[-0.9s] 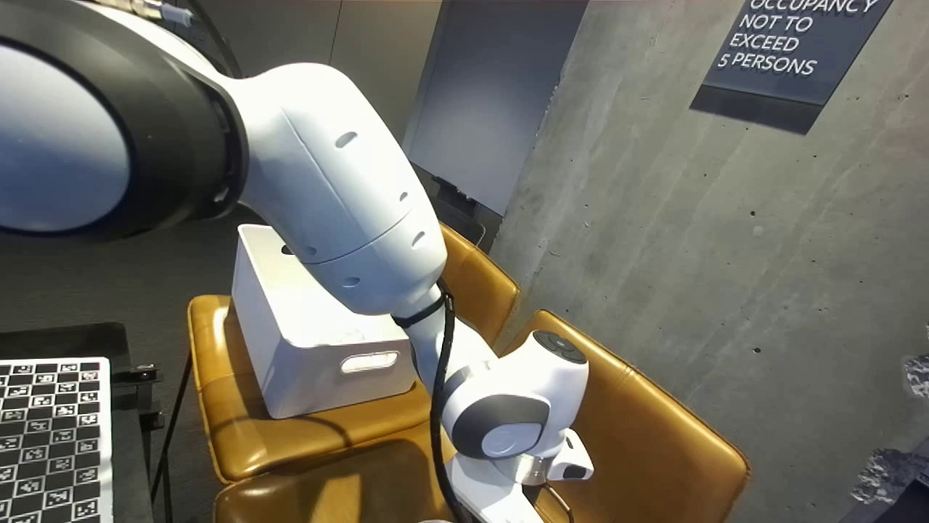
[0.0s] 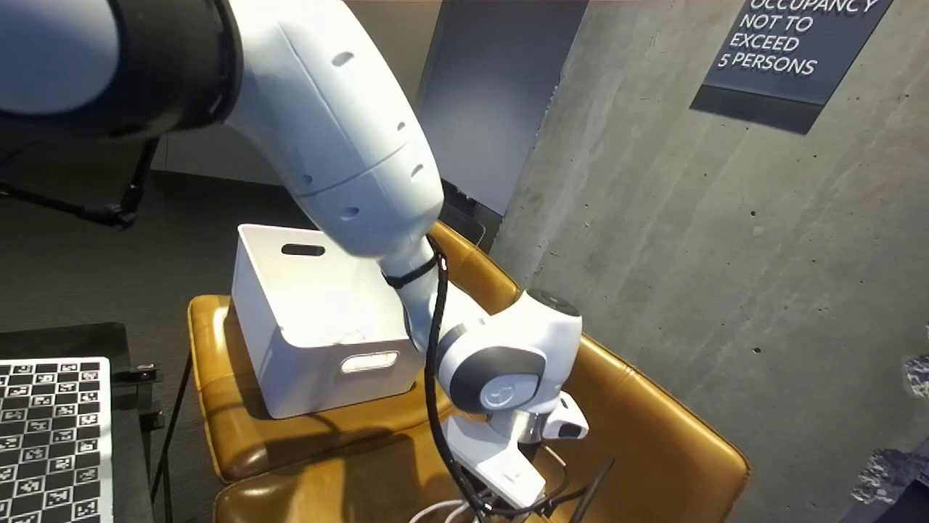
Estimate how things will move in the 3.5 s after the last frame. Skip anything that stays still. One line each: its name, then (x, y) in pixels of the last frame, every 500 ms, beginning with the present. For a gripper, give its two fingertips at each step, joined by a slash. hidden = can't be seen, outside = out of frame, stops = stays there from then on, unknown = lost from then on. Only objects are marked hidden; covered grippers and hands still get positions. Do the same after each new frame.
white coiled cable: (450, 519) (454, 440) (443, 306) (356, 204) (318, 188) (322, 211) (342, 253) hidden
gripper: (486, 519)/(486, 519) (486, 415)/(486, 415) (475, 276)/(475, 276) (386, 175)/(386, 175) (317, 158)/(317, 158) (346, 193)/(346, 193) (364, 221)/(361, 220) (374, 243)/(349, 232)

